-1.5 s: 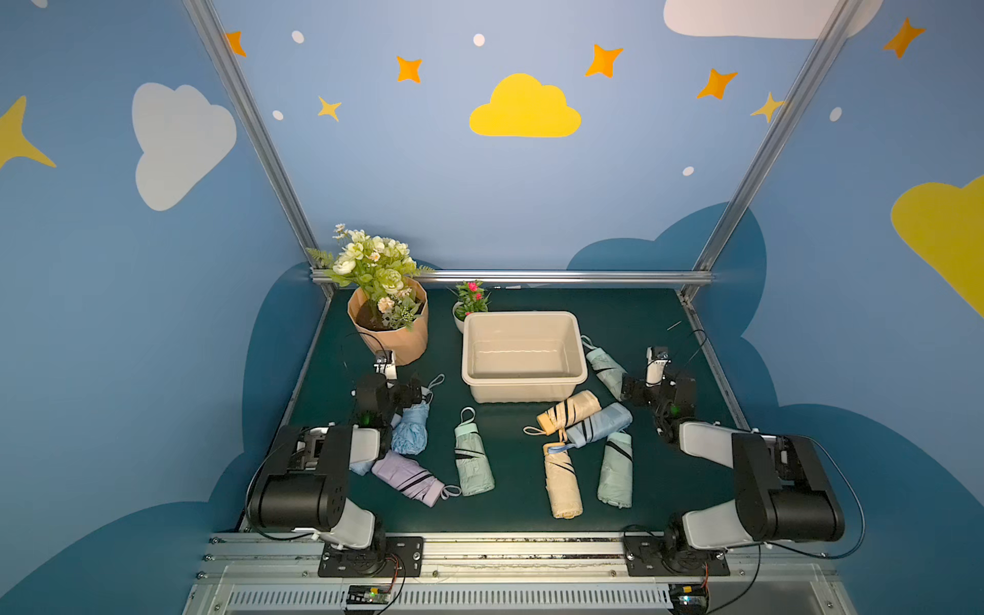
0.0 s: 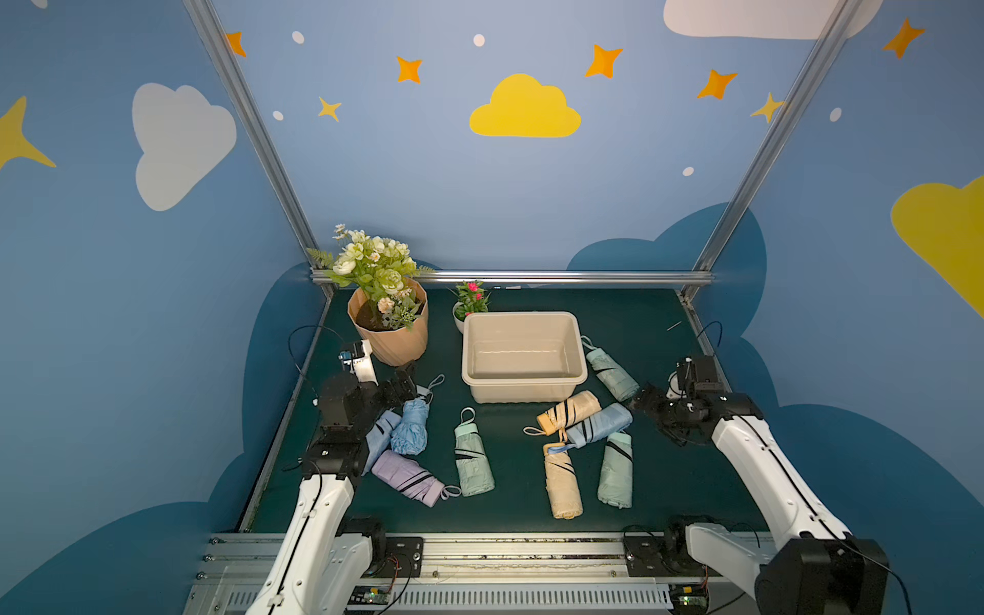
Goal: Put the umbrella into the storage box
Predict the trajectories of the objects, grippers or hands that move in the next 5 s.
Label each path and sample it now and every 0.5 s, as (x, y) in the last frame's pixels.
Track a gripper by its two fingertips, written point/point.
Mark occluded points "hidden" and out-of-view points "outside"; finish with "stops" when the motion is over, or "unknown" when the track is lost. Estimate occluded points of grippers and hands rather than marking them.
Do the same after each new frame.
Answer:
mint green folded umbrella: (617, 469) (617, 469) (617, 469) (617, 469) (619, 469) (631, 455) (636, 412) (611, 369) (553, 346) (517, 343) (520, 359)
robot's left gripper: (374, 368)/(411, 362) (382, 387)/(416, 377) (382, 389)/(415, 378) (381, 389)/(414, 378) (382, 389)/(415, 378) (384, 390)/(415, 377) (384, 381)/(415, 367) (400, 369)/(429, 358) (408, 380)/(435, 365) (401, 383)/(429, 366) (398, 387)/(426, 369)
robot's right gripper: (629, 402)/(659, 425) (612, 448)/(645, 469) (601, 481)/(640, 495) (599, 477)/(633, 486) (606, 477)/(627, 482) (617, 466)/(638, 473) (630, 421)/(647, 427) (593, 384)/(609, 378) (552, 354)/(560, 338) (527, 357)/(529, 340) (529, 373)/(530, 354)

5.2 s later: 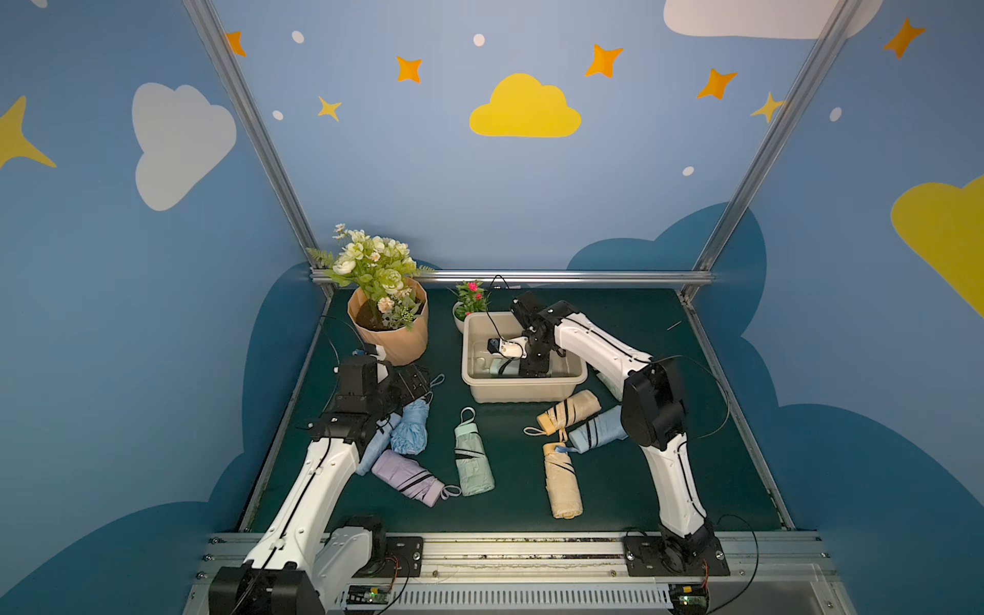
mint green folded umbrella: (472, 458) (472, 458) (472, 458) (472, 458) (472, 458) (472, 458) (474, 457) (472, 449) (481, 419) (498, 378) (514, 336)
robot's left gripper: (399, 389)/(428, 372) (403, 388)/(431, 371) (427, 398)/(458, 384) (433, 437)/(468, 422) (448, 467)/(487, 456) (456, 469)/(494, 461) (462, 466)/(491, 460) (466, 463)/(483, 459) (454, 428)/(472, 431) (453, 357)/(469, 367) (496, 315)/(505, 331)
robot's right gripper: (527, 376)/(530, 351) (527, 370)/(531, 339) (533, 359)/(550, 327) (555, 372)/(588, 354) (571, 373)/(607, 359) (590, 383)/(627, 371) (591, 387)/(628, 374) (590, 390)/(627, 379) (585, 387)/(622, 378) (583, 386)/(619, 381) (591, 380)/(628, 378)

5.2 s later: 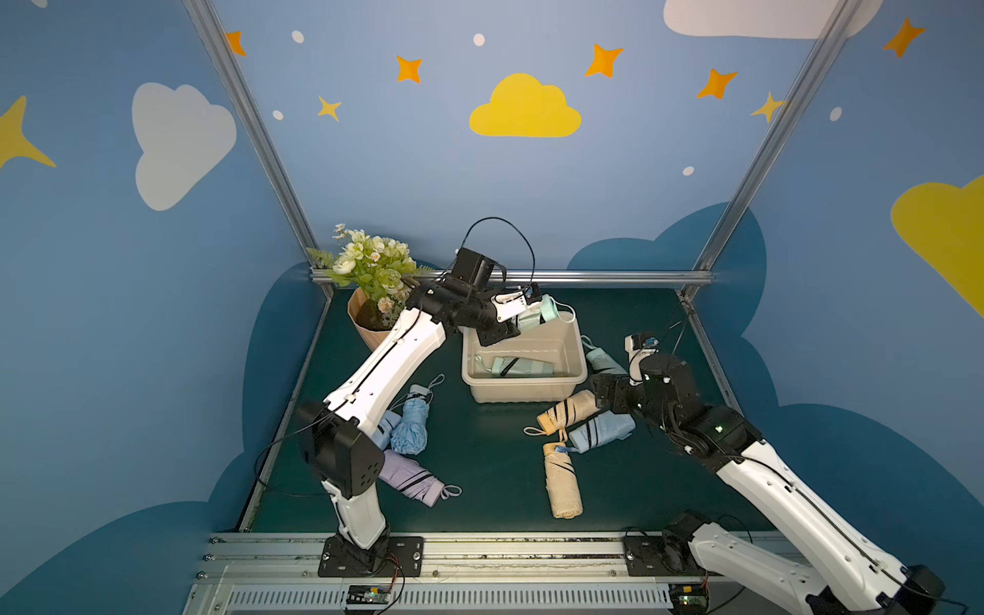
mint green folded umbrella: (521, 320) (526, 348) (526, 357) (524, 362) stops
robot's left gripper: (508, 314)/(514, 331) (517, 340)/(519, 355) (517, 360)/(519, 377) (522, 345)/(525, 378) (504, 291)/(523, 330) (428, 308)/(471, 318) (404, 363)/(443, 353) (400, 369)/(438, 356) stops
robot's right gripper: (594, 377)/(631, 377) (601, 374)/(639, 374) (607, 373)/(646, 374) (617, 372)/(657, 374) (606, 384)/(643, 385) (585, 413)/(619, 412) (567, 461)/(604, 460) (541, 491)/(579, 484) (543, 491)/(578, 484) (547, 484)/(584, 478) (546, 485)/(575, 481)

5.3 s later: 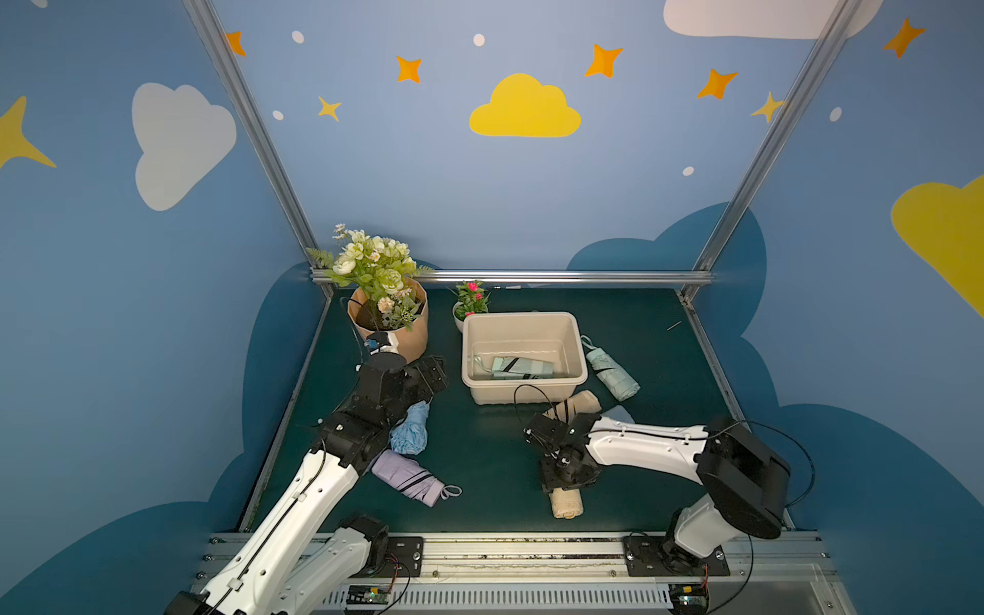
beige folded umbrella: (561, 480) (558, 484) (566, 441) (577, 384) (563, 334) (542, 347) (528, 351) (520, 351) stops
robot's left gripper: (404, 376)/(440, 359) (406, 377)/(441, 360) (406, 380)/(440, 363) (405, 378)/(439, 361) (402, 376)/(436, 358) (397, 378)/(430, 357) (387, 407)/(416, 378) (380, 414)/(413, 389) (381, 402)/(419, 390) (391, 412)/(428, 408) (402, 415)/(432, 417)
robot's right gripper: (549, 486)/(574, 482) (546, 489)/(569, 480) (549, 473)/(567, 460) (562, 393)/(578, 383) (552, 343)/(563, 333) (535, 350)/(540, 334) (529, 377)/(529, 355) (526, 373)/(528, 338) (533, 358)/(548, 322) (538, 385)/(563, 359) (544, 383)/(570, 358)

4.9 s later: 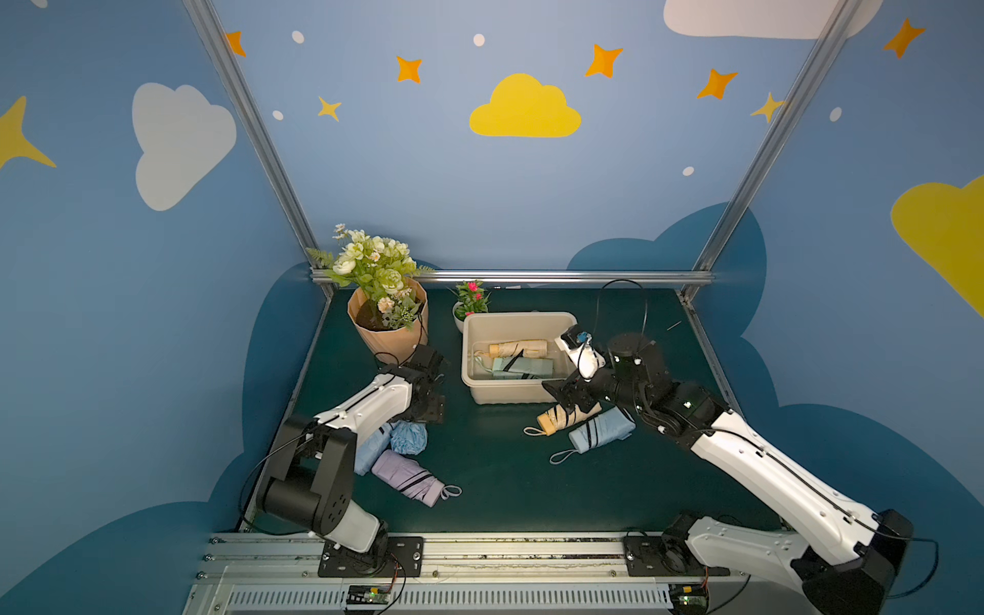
sky blue folded umbrella: (412, 421) (415, 421) (413, 414) (433, 384) (477, 338) (513, 337) (525, 361) stops
robot's left gripper: (401, 414)/(433, 415) (406, 415)/(426, 415) (404, 411)/(419, 410) (398, 373)/(416, 375) (462, 319)/(474, 332) (512, 319)/(516, 335) (524, 351)/(524, 365) (525, 327)/(529, 359) (499, 276)/(526, 312) (376, 305)/(427, 310) (313, 352)/(365, 338)
robot's right gripper: (544, 383)/(570, 358) (548, 386)/(574, 360) (554, 391)/(581, 366) (561, 387)/(591, 367) (579, 383)/(613, 367) (592, 395)/(626, 381) (594, 396)/(628, 383) (594, 396)/(629, 383) (581, 401)/(613, 390) (503, 426)/(527, 401) (428, 478)/(443, 443)

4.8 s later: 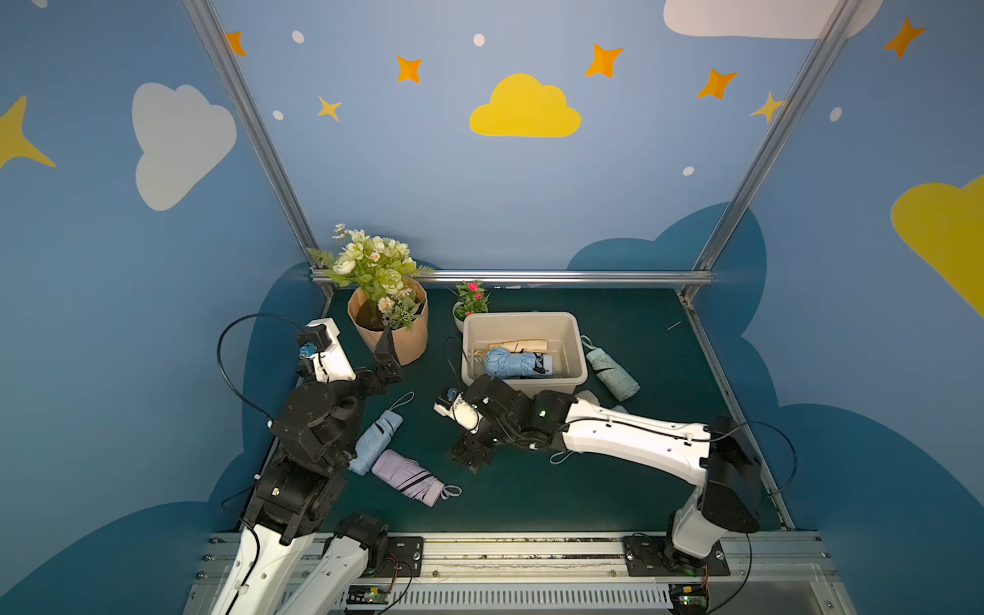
lavender folded umbrella: (409, 478) (409, 478) (405, 477) (404, 477) (403, 477) (405, 475) (438, 441) (478, 398) (518, 355) (522, 349) (516, 346)
robot's left gripper: (333, 340)/(384, 331) (271, 367)/(326, 344) (224, 377)/(287, 347) (225, 379)/(286, 349) (242, 372)/(301, 344) (248, 379)/(303, 349) (254, 375)/(308, 346) (284, 357)/(336, 333) (329, 365)/(376, 348) (334, 374)/(378, 354) (336, 380)/(377, 357)
robot's right gripper: (450, 457)/(468, 425) (408, 505)/(419, 468) (400, 496)/(412, 460) (399, 496)/(411, 460) (401, 487)/(408, 466) (408, 487)/(414, 466) (424, 481)/(429, 459) (462, 422)/(471, 404) (508, 369)/(519, 355) (518, 361)/(524, 345) (515, 351)/(519, 330)

